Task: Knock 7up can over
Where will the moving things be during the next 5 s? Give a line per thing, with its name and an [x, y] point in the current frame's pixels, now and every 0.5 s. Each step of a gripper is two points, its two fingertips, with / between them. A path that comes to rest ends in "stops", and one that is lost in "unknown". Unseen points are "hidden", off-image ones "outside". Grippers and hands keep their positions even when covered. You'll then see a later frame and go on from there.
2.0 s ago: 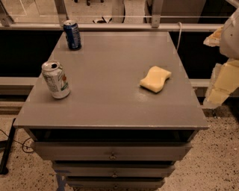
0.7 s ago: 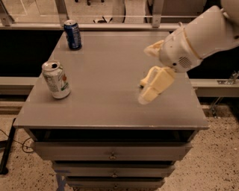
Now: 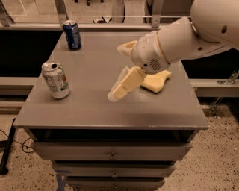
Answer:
silver 7up can: [56, 79] [56, 79] [56, 79] [56, 79] [56, 79] [56, 79] [56, 79] [59, 78] [62, 76] [68, 61] [73, 41]
robot gripper: [111, 98]/[118, 49] [111, 97]/[118, 48] [96, 95]/[106, 48] [76, 93]/[89, 48] [57, 93]/[73, 50] [51, 97]/[67, 57] [43, 97]/[58, 65] [47, 92]/[59, 68] [50, 87]/[60, 71] [59, 73]/[68, 55] [68, 56]/[72, 37]

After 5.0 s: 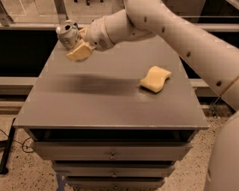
silver 7up can: [73, 41] [80, 47] [91, 60] [95, 67] [95, 73] [92, 79] [90, 85] [93, 89] [92, 87] [90, 85] [90, 85]
robot gripper: [68, 56]/[72, 37] [80, 61]/[80, 42] [97, 73]/[92, 57] [102, 80]/[95, 64] [102, 86]/[94, 69] [101, 91]/[89, 72] [102, 98]/[82, 71] [103, 100]/[77, 64] [103, 101]/[83, 60] [108, 101]/[98, 54] [123, 95]/[127, 47]

